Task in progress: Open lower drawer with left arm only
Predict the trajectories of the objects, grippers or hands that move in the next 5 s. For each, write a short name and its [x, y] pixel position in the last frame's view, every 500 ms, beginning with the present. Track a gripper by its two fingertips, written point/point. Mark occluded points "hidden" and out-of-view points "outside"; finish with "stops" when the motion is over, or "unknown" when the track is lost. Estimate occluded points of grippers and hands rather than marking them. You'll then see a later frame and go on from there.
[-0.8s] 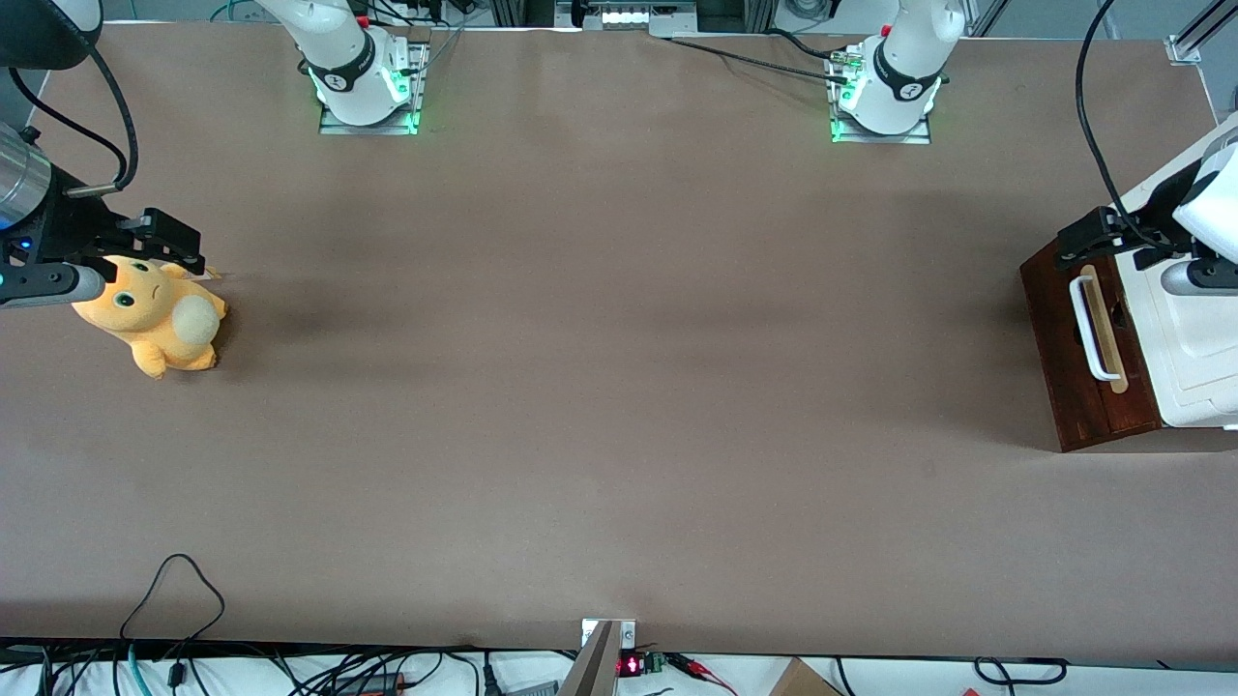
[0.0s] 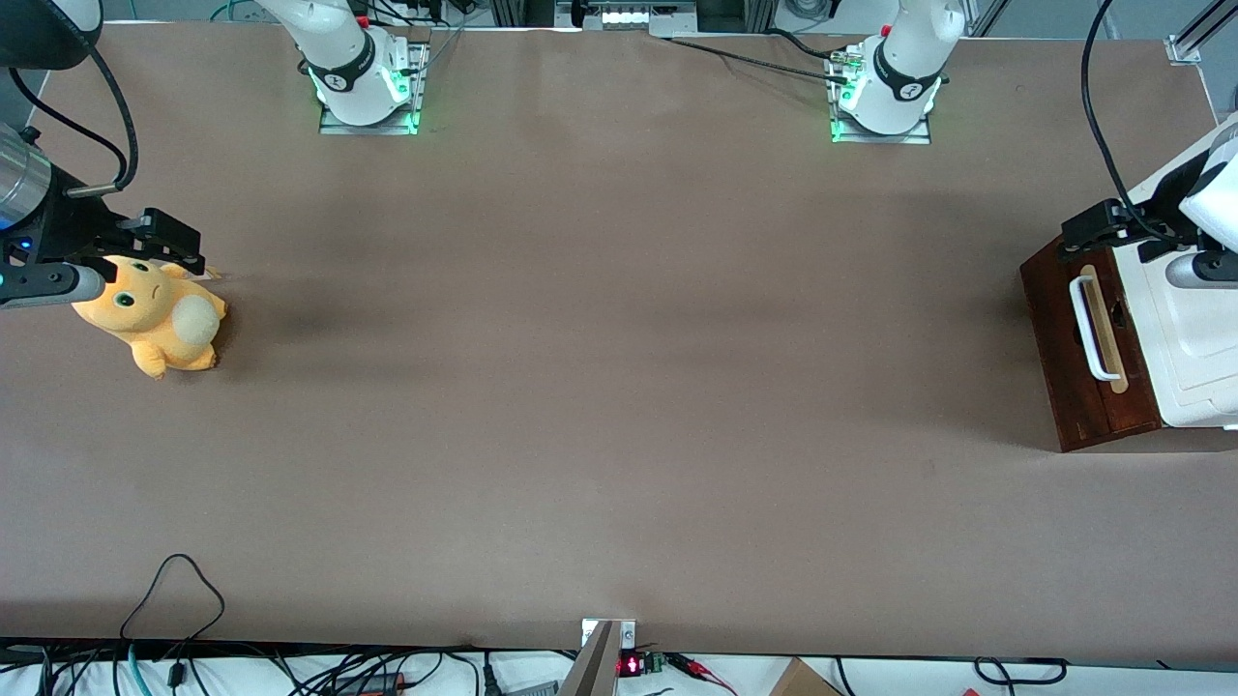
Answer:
gripper: [1060, 256]/[1137, 257] [1055, 253]/[1131, 254] [1046, 254]/[1120, 256] [1035, 279]/[1120, 273] [1027, 297]/[1101, 280] [1031, 309]/[1085, 290] [1049, 327]/[1092, 311] [1081, 338]/[1120, 326] [1086, 337]/[1115, 328] stops

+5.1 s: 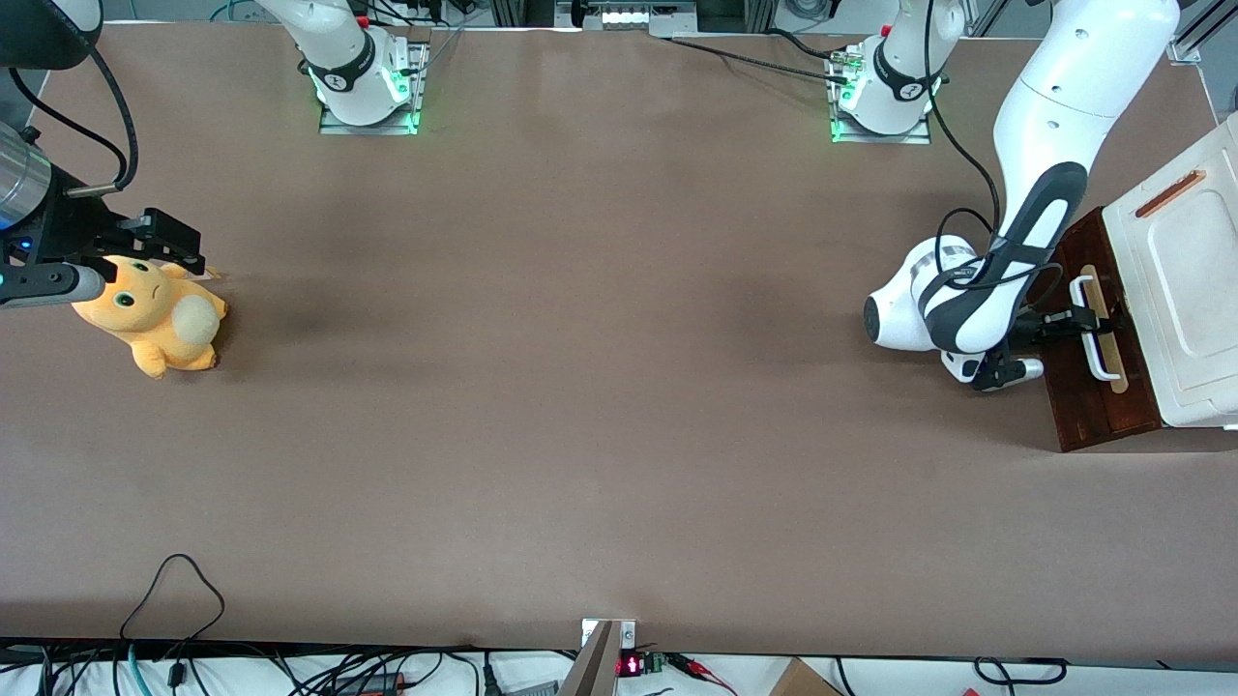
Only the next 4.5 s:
wooden lower drawer with white handle: [1118, 329] [1118, 329] [1118, 329] [1104, 329] [1086, 329] [1079, 329] stops
gripper: [1092, 334]/[1113, 327] [1097, 331]/[1115, 324] [1100, 329]/[1109, 325] [1097, 330]/[1105, 327] [1057, 335]/[1065, 332] [1033, 337]/[1041, 334] [1004, 352]/[1037, 340] [970, 350]/[1031, 336] [965, 305]/[1041, 293] [1030, 280]/[1108, 282]

